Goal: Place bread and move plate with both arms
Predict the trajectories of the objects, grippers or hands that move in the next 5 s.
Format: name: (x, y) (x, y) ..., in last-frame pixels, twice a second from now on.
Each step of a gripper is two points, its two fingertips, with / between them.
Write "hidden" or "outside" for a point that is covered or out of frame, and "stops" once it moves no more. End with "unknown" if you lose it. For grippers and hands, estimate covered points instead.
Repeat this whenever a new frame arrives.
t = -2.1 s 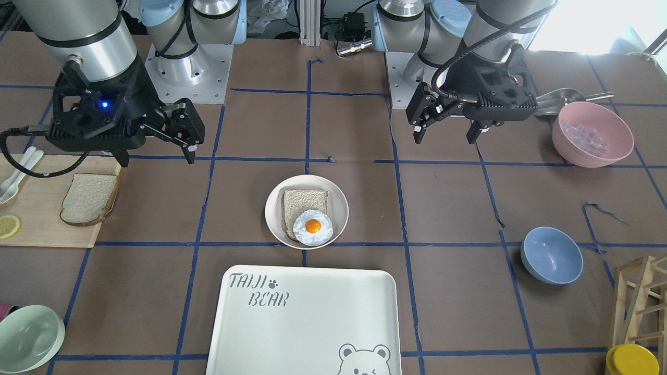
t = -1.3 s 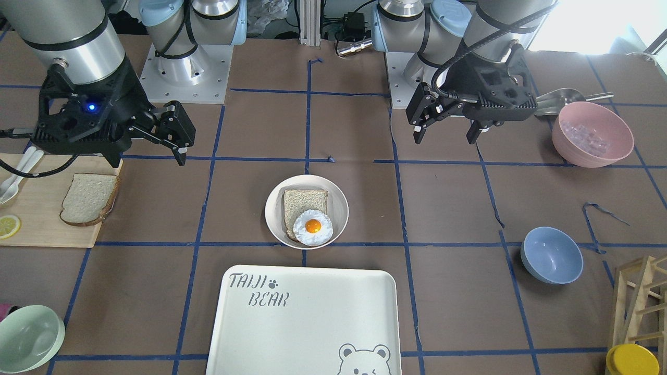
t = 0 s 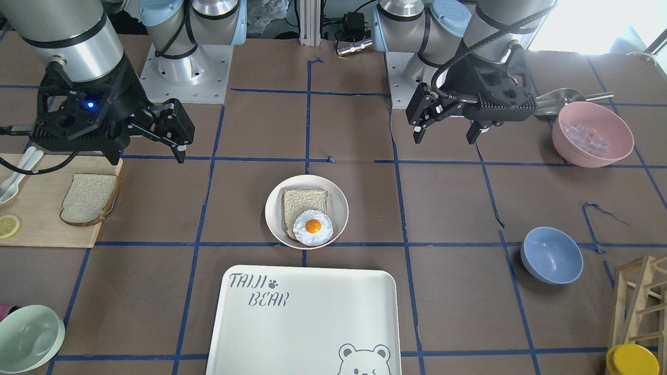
robot's right gripper: (181, 159)/(121, 160) (180, 159)/(120, 160) (179, 159)/(119, 160) (147, 158)/(89, 153) (120, 185)/(73, 174) (137, 194)/(98, 183) (131, 191)/(94, 181) (124, 189)/(99, 182) (118, 186)/(105, 182) (113, 185)/(109, 184) (107, 181)/(104, 180)

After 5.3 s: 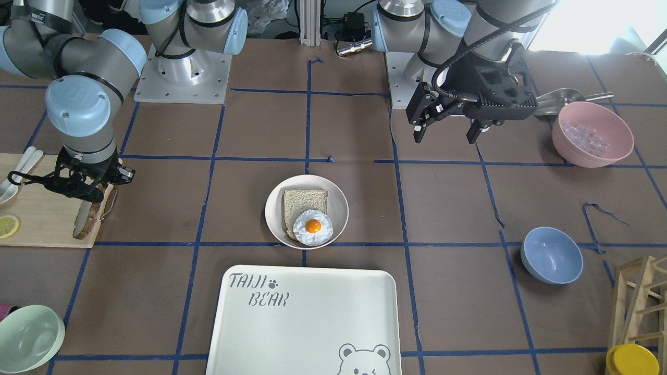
bread slice with brown crust: (89, 214) (173, 218) (257, 222) (281, 221) (286, 218) (291, 216) (295, 216) (300, 216) (304, 217) stops
robot's right gripper: (105, 183)/(102, 182) (161, 194)/(158, 193) (266, 196)/(263, 195) (310, 195)/(307, 194) (312, 195)/(310, 194) (309, 190)/(306, 189) (314, 187)/(311, 186) (319, 189)/(311, 186) (328, 197)/(305, 186) (316, 213)/(280, 197) (243, 200)/(194, 193)

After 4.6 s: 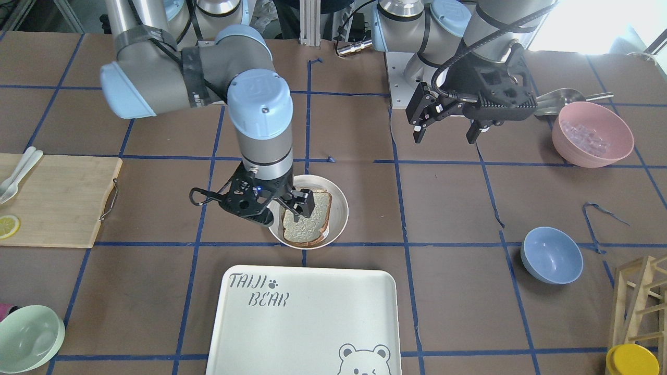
bread slice with brown crust: (307, 217) (307, 217) (307, 217) (307, 217) (307, 217) (307, 217) (310, 217) (312, 226) (316, 254) (318, 289) (317, 315)
round white plate: (306, 211) (306, 211) (306, 211) (306, 211) (306, 211) (306, 211) (310, 211) (312, 220) (316, 247) (318, 279) (317, 304)
pale bread slice: (305, 213) (305, 213) (305, 213) (305, 213) (305, 213) (305, 213) (308, 211) (310, 220) (313, 246) (315, 278) (314, 303)
fried egg: (313, 227) (313, 227) (313, 227) (313, 227) (313, 227) (313, 227) (314, 226) (317, 236) (323, 265) (325, 300) (324, 326)
robot's left gripper: (467, 140)/(418, 139) (464, 143)/(415, 142) (433, 165)/(392, 167) (396, 184)/(361, 188) (374, 198)/(343, 200) (363, 207)/(342, 208) (350, 208)/(347, 208) (351, 210)/(350, 209) (357, 226)/(355, 226) (364, 269)/(362, 269) (363, 301)/(361, 301)
robot's right gripper: (304, 216)/(266, 200) (227, 187)/(176, 183) (199, 135)/(141, 138) (193, 136)/(135, 139) (180, 138)/(122, 140) (181, 139)/(123, 141) (185, 139)/(128, 142) stops

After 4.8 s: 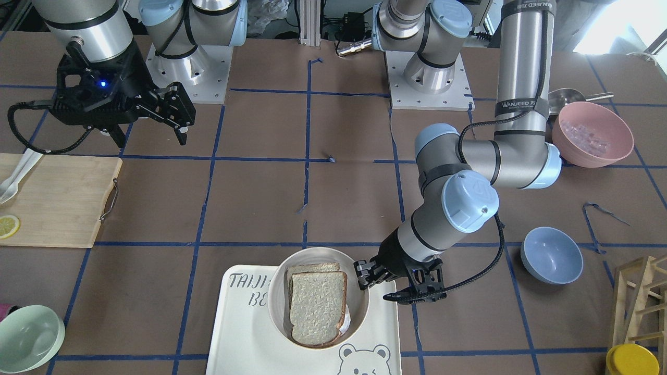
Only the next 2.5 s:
bread slice with brown crust: (318, 308) (315, 322) (314, 331) stops
round white plate: (318, 298) (315, 311) (314, 320) stops
pale bread slice: (315, 297) (312, 309) (311, 318) stops
fried egg: (325, 320) (323, 332) (322, 340) stops
robot's left gripper: (364, 290)/(362, 291) (362, 304)/(360, 304) (365, 303)/(355, 304) (383, 270)/(348, 276) (401, 197)/(360, 201) (429, 140)/(384, 143)

